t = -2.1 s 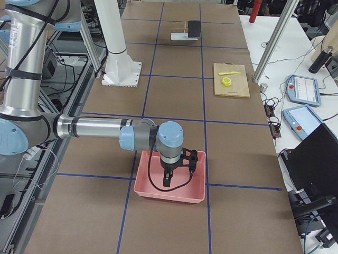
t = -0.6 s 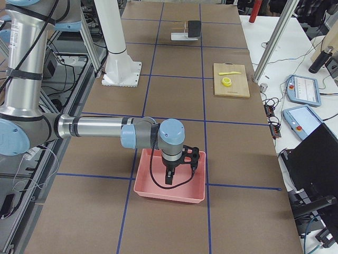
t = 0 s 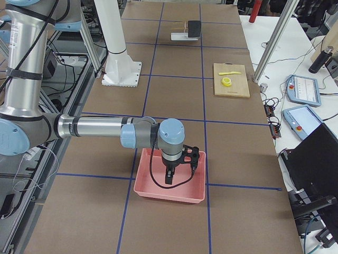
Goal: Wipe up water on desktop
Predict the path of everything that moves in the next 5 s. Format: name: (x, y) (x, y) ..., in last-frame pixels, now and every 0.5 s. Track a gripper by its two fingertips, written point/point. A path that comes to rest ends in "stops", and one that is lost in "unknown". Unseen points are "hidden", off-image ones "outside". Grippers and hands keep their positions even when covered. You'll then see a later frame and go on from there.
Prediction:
robot's left gripper: outside outside outside outside outside (196, 0)/(197, 4) (195, 10)/(198, 13) (195, 17)/(197, 21) (195, 22)/(196, 25) (195, 24)/(195, 24) (195, 21)/(195, 21)
robot's right gripper: (173, 162)/(170, 180) (173, 161)/(170, 179) (173, 159)/(171, 177) (175, 156)/(173, 174) (177, 154)/(175, 172) (178, 151)/(176, 169) (178, 150)/(176, 168) (180, 145)/(178, 163) stops

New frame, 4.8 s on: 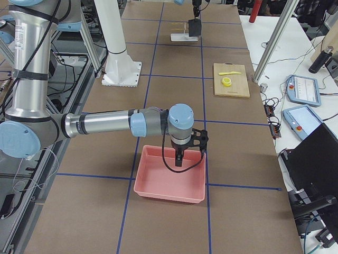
dark grey cloth: (195, 28) (199, 25) (203, 22) (205, 23) (200, 38) (195, 48) (190, 55) (185, 61) (183, 62) stops
robot's left gripper: (195, 23)/(195, 23) (197, 15)/(197, 15) (204, 9)/(204, 9) (207, 18)/(208, 18) (201, 36)/(201, 36) (194, 47)/(194, 47) (192, 52)/(192, 52) (187, 54)/(187, 54) (183, 54)/(183, 54) stops
robot's right gripper: (181, 145)/(179, 163) (181, 144)/(179, 162) (186, 134)/(187, 152) (192, 108)/(198, 122) (192, 80)/(201, 92) (184, 61)/(194, 71) (174, 56)/(184, 64) (174, 56)/(183, 63) (174, 56)/(184, 63) (177, 58)/(182, 62) (179, 59)/(179, 60)

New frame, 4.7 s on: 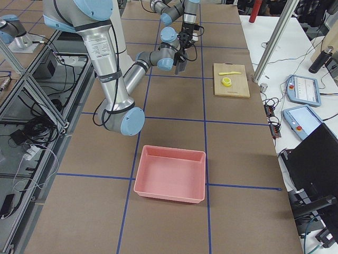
dark grey cloth: (181, 62) (181, 63) (181, 64) (185, 79) (189, 93) (194, 112) (190, 118) (178, 110) (166, 101) (164, 99) (178, 107)
robot's left gripper: (182, 55)/(183, 55) (183, 55)/(183, 55) (183, 51)/(191, 53) (189, 43)/(200, 45) (195, 30)/(203, 33) (199, 17)/(204, 21) (200, 14)/(202, 18) (203, 13)/(205, 18) stops
robot's right gripper: (178, 58)/(181, 61) (179, 59)/(179, 59) (179, 59)/(180, 60) (184, 66)/(184, 66) (189, 86)/(189, 87) (195, 109)/(196, 109) (192, 121)/(192, 121) (177, 113)/(177, 114) (163, 98)/(164, 98) (162, 92)/(162, 92) (181, 106)/(181, 106)

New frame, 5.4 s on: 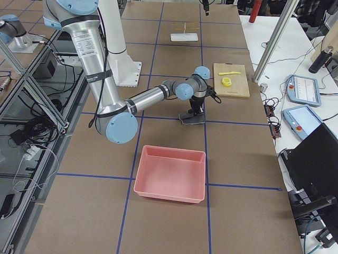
dark grey cloth: (192, 118) (184, 110) (177, 101) (171, 96) (171, 101) (171, 107) (180, 109) (191, 111) (197, 118) (187, 138) (179, 153)
robot's right gripper: (194, 115)/(195, 115) (197, 113)/(197, 113) (184, 100)/(184, 100) (165, 86)/(165, 86) (163, 91)/(163, 91) (173, 105)/(173, 106) (182, 118)/(182, 118) (191, 117)/(192, 117) (199, 109)/(199, 110) (186, 134)/(186, 134) (171, 155)/(171, 155)

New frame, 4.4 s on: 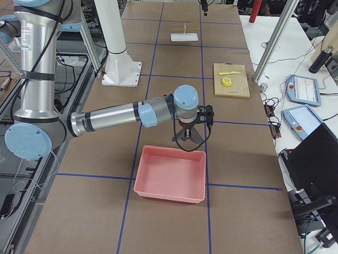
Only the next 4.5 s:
dark grey cloth: (188, 136) (181, 151) (173, 166) (166, 181) stops
robot's left gripper: (202, 12)/(205, 17) (202, 11)/(204, 17) (202, 11)/(204, 17) (199, 4)/(200, 9) outside outside outside outside stops
robot's right gripper: (188, 129)/(188, 130) (172, 153)/(172, 154) (167, 159)/(166, 164) (173, 151)/(171, 168) (175, 150)/(174, 167) (177, 150)/(176, 167) (175, 150)/(172, 167) (174, 151)/(171, 168) (177, 155)/(174, 172) (174, 164)/(170, 181)

